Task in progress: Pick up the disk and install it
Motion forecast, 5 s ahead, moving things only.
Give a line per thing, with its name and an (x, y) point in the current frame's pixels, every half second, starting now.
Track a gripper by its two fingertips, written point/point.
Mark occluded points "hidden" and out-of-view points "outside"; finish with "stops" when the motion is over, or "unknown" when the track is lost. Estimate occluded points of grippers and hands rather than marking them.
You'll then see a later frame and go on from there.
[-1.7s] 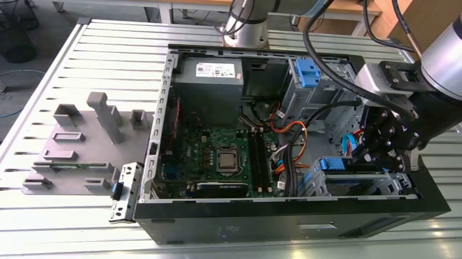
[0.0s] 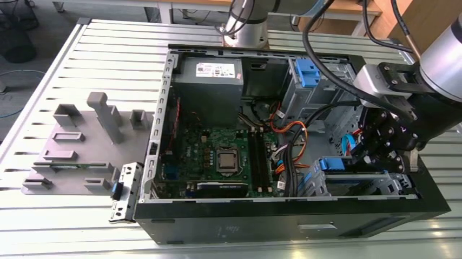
black robot gripper: (350, 155)/(356, 161) (352, 153)/(358, 160) (354, 152)/(360, 158) (356, 151)/(361, 157) (357, 149)/(363, 156) (358, 148)/(364, 155) (359, 147)/(365, 153) (359, 145)/(365, 152) (358, 143)/(364, 150) (358, 141)/(364, 148) (356, 138)/(362, 144)

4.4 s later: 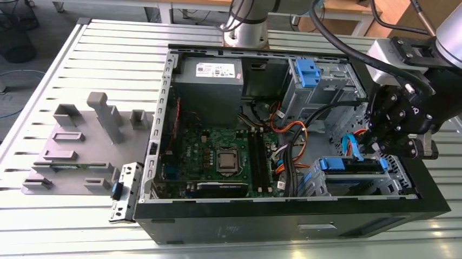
black robot gripper: (358, 142)/(364, 148) (357, 139)/(362, 145) (355, 135)/(361, 142) (353, 132)/(359, 139) (352, 129)/(358, 136) (350, 129)/(356, 135) (351, 128)/(357, 135) (352, 128)/(358, 135) (355, 129)/(361, 135) (357, 129)/(362, 135) (357, 127)/(363, 138)

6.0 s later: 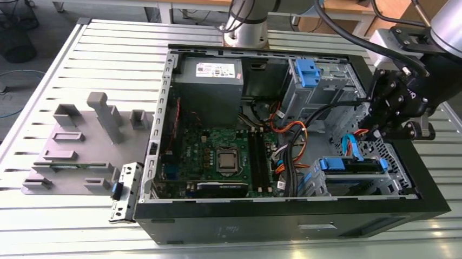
black robot gripper: (359, 126)/(366, 139) (362, 126)/(368, 139) (364, 127)/(371, 140) (366, 127)/(373, 140) (367, 128)/(374, 141) (368, 128)/(375, 141) (368, 128)/(376, 141) (369, 129)/(376, 142) (369, 129)/(376, 142) (369, 130)/(375, 142) (368, 136)/(371, 141)

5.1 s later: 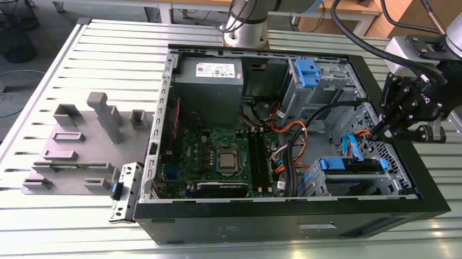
red and orange power cable: (357, 140) (357, 140) (357, 140) (356, 141) (356, 141) (356, 142) (357, 144) (357, 145) (358, 147) stops
black robot gripper: (367, 137)/(370, 140) (367, 137)/(370, 140) (364, 137)/(367, 140) (362, 139)/(364, 141) (360, 140)/(363, 143) (362, 144)/(365, 147) (363, 147)/(366, 150) (365, 151)/(368, 153) (366, 153)/(369, 156) (367, 156)/(370, 159) (368, 159)/(371, 162)

